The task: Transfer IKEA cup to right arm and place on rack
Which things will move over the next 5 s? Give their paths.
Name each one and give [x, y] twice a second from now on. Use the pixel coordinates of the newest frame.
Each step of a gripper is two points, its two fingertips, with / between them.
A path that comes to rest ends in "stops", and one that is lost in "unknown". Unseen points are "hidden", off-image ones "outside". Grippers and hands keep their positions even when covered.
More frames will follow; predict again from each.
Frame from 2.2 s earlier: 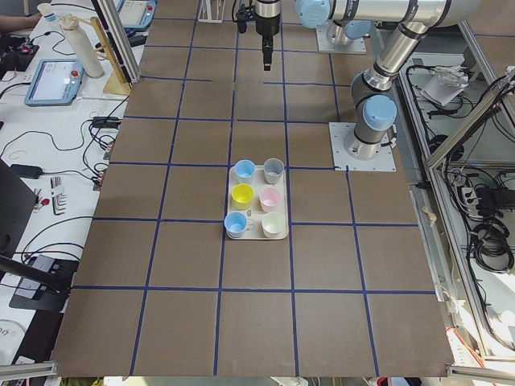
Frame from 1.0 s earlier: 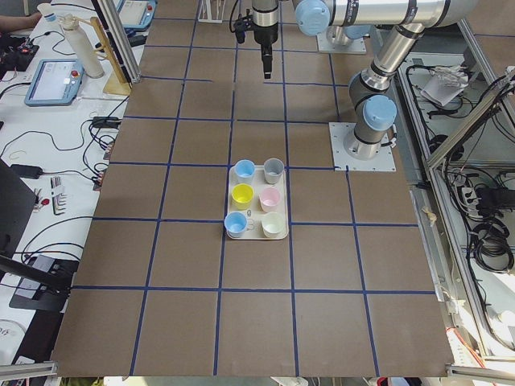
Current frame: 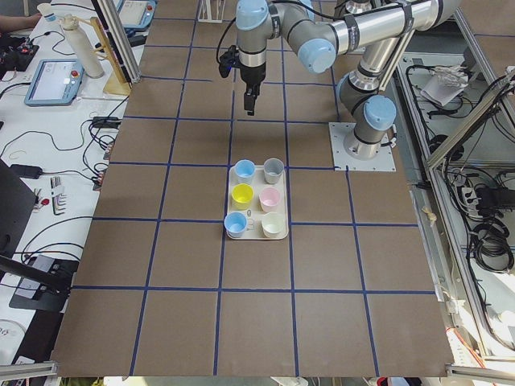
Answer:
light blue cup: [245, 171] [245, 171] [245, 171] [245, 171] [245, 171] [245, 171] [245, 170] [245, 168] [242, 137] hidden hidden
black gripper: [251, 115]/[247, 109] [240, 148]/[232, 143] [239, 161]/[230, 156] [238, 171]/[229, 166] [238, 177]/[228, 173] [239, 178]/[228, 175] [239, 176]/[231, 174] [238, 175]/[234, 173] [235, 149]/[232, 148] [238, 94]/[235, 93] [241, 48]/[237, 47]

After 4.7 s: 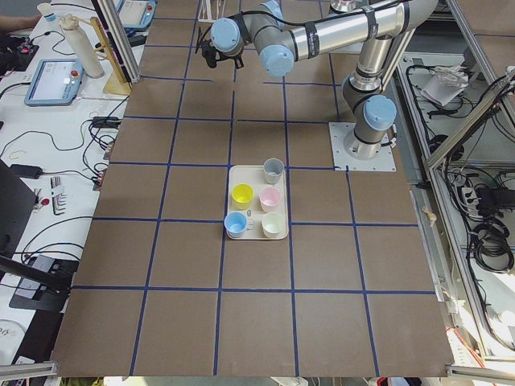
black gripper: [241, 67]/[237, 66] [241, 34]/[237, 34] [241, 3]/[237, 3] outside outside outside outside outside outside outside outside

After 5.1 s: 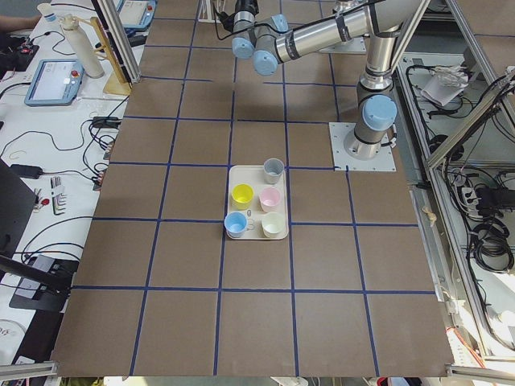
black gripper: outside outside [249, 14]/[234, 12] [242, 34]/[231, 31] [235, 55]/[228, 51] [233, 69]/[228, 64] [242, 70]/[239, 65] [251, 71]/[250, 66] [259, 72]/[259, 66] [267, 73]/[267, 67] [271, 75]/[271, 69]

